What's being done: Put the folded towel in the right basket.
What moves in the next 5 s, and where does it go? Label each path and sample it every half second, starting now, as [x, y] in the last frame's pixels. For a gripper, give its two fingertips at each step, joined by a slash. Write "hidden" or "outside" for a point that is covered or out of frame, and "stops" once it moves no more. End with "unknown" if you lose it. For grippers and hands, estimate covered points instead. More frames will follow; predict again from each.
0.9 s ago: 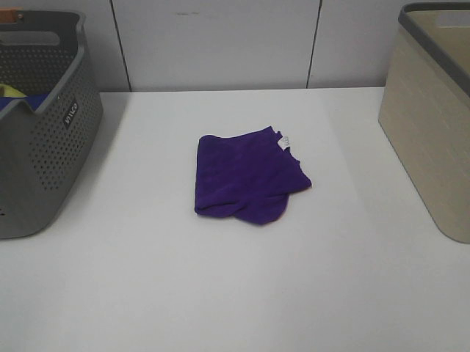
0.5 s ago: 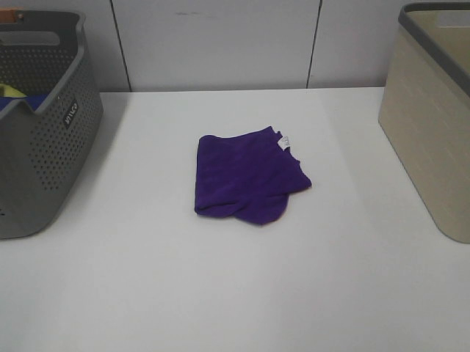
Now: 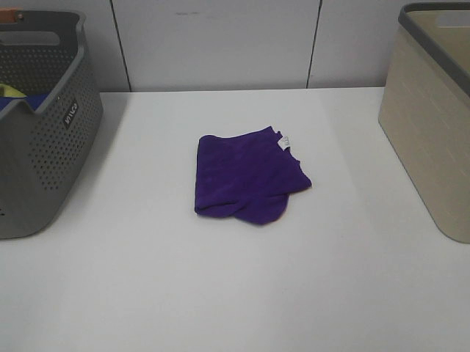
purple folded towel: [248, 175] [248, 175] [248, 175] [248, 175] [248, 175] [248, 175] [248, 175] [248, 175] [248, 175] [232, 174] [205, 174]
black robot gripper: outside outside outside outside outside outside outside outside [279, 146]/[329, 164] [261, 154]/[301, 169] [230, 167]/[255, 177]

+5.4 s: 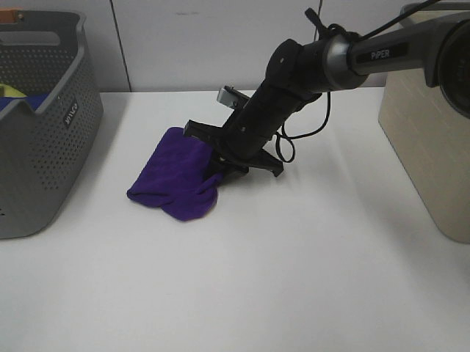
purple folded towel: [184, 173] [183, 178] [240, 128] [366, 62] [466, 12] hidden hidden hidden hidden hidden hidden
black robot gripper: [205, 178]/[217, 183] [206, 182]/[217, 187] [236, 106]/[244, 107] outside outside outside outside outside outside outside outside

